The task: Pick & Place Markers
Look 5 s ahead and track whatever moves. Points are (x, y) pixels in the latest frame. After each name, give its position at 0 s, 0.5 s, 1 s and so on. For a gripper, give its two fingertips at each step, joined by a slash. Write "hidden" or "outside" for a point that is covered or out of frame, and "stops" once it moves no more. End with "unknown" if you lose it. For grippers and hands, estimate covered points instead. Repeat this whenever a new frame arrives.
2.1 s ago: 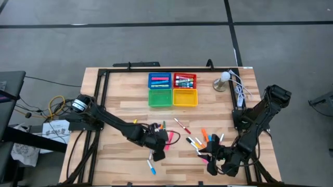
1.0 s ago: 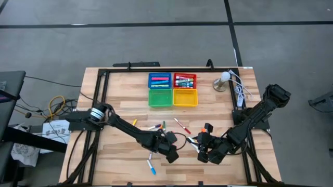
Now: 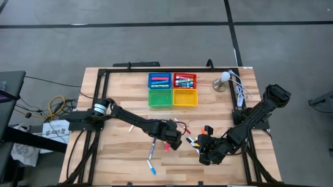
pink highlighter: (169, 141) (169, 141) (169, 141) (169, 141) (171, 141) (172, 137) (168, 115) (153, 78) (155, 75) (159, 79) (159, 82)
robot's left gripper: (169, 135)/(172, 137) (169, 136)/(171, 138) (169, 135)/(171, 137) (170, 139)/(172, 141) (170, 140)/(171, 142) (176, 138)/(177, 139) (168, 109)/(169, 111) (155, 72)/(156, 74) (158, 75)/(159, 77) (161, 77)/(162, 79) (160, 77)/(162, 81)
robot's right gripper: (193, 146)/(194, 143) (194, 148)/(195, 145) (194, 148)/(194, 145) (193, 149)/(194, 145) (193, 149)/(194, 146) (191, 146)/(192, 143) (184, 129)/(186, 126) (178, 113)/(180, 111) (178, 112)/(180, 111) (178, 112)/(181, 110) (179, 116)/(181, 115)

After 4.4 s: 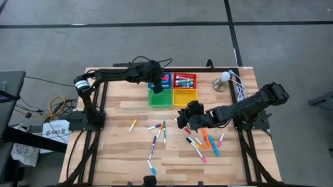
orange highlighter: (207, 138) (207, 138) (207, 138) (207, 138) (207, 138) (207, 138) (207, 138) (207, 138) (207, 138) (203, 140) (200, 141)
robot's left gripper: (161, 78)/(162, 80) (160, 76)/(162, 81) (160, 81)/(162, 85) (164, 113)/(165, 117) (161, 127)/(162, 131) stops
robot's right gripper: (178, 111)/(181, 110) (178, 114)/(180, 112) (190, 134)/(192, 132) (210, 143)/(213, 141) (214, 150)/(216, 147) (214, 150)/(216, 145) (213, 150)/(216, 143) (214, 150)/(216, 144) (214, 151)/(216, 144) (214, 149)/(215, 146) (215, 149)/(216, 147)

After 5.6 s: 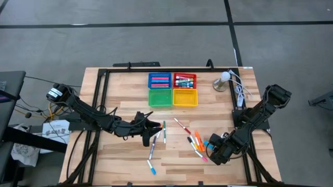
blue highlighter: (212, 148) (203, 148) (179, 134) (168, 121) (168, 122) (168, 123) (168, 124) (168, 124) (168, 125) stops
robot's left gripper: (161, 125)/(162, 129) (161, 125)/(162, 128) (162, 119)/(163, 121) (162, 116)/(163, 118) (163, 115)/(164, 117) (174, 118)/(175, 120) stops
robot's right gripper: (215, 152)/(216, 150) (205, 152)/(206, 150) (179, 139)/(180, 137) (168, 127)/(169, 126) (168, 127)/(168, 126) (168, 128)/(168, 126) (168, 128)/(169, 127) (168, 128)/(169, 127) (168, 130)/(169, 128) (169, 133)/(171, 128) (177, 140)/(179, 132)

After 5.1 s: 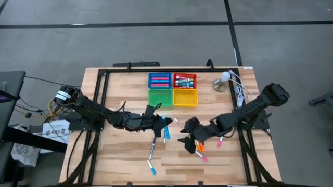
blue highlighter: (166, 128) (165, 125) (163, 114) (163, 115) (163, 116) (162, 116) (162, 115) (161, 116) (159, 116) (159, 115) (158, 118)
green and white pen: (164, 132) (164, 132) (164, 132) (164, 132) (164, 132) (164, 132) (164, 132) (168, 133) (171, 134) (178, 130) hidden
robot's left gripper: (172, 120)/(172, 121) (170, 119)/(171, 120) (159, 84)/(160, 86) (156, 82)/(156, 82) (153, 92)/(153, 92) (150, 97)/(150, 98) (149, 98)/(150, 100) (149, 98)/(150, 100) (149, 98)/(149, 100) (149, 100)/(149, 102) (149, 104)/(150, 106)
robot's right gripper: (178, 140)/(180, 132) (179, 132)/(183, 124) (176, 112)/(182, 108) (175, 107)/(181, 104) (166, 116)/(169, 111) (166, 122)/(169, 118) (166, 122)/(169, 117) (163, 120)/(166, 116) (162, 122)/(164, 118) (161, 120)/(163, 118) (161, 123)/(162, 121)

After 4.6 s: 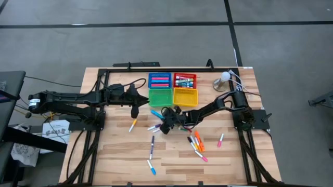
red and white pen: (184, 124) (187, 121) (190, 117) (193, 112) stops
robot's left gripper: (149, 100)/(149, 102) (149, 106)/(150, 108) (150, 113)/(150, 115) (150, 106)/(151, 106) (150, 106)/(151, 107) (153, 109)/(153, 112) (160, 115)/(161, 116) (162, 115)/(163, 116) (162, 113)/(162, 114) (162, 111)/(162, 112) (162, 109)/(163, 110)

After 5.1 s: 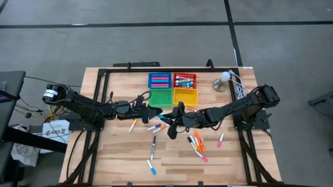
blue highlighter: (158, 114) (158, 112) (158, 113) (159, 110) (154, 92) (150, 74) (155, 77) (158, 85) (158, 98) (160, 104) (160, 104)
robot's left gripper: (162, 109)/(163, 111) (162, 111)/(163, 112) (162, 112)/(163, 113) (163, 110)/(163, 111) (161, 93)/(162, 94) (152, 71)/(153, 72) (160, 76)/(161, 77) (160, 77)/(162, 78) (160, 78)/(162, 79) (162, 80)/(163, 81) (157, 88)/(157, 93)
robot's right gripper: (161, 118)/(162, 116) (161, 116)/(162, 114) (160, 119)/(162, 115) (163, 123)/(166, 115) (171, 123)/(176, 116) (179, 125)/(184, 121) (180, 123)/(186, 120) (180, 123)/(186, 120) (179, 124)/(185, 121) (179, 126)/(185, 123) (171, 115)/(176, 110)

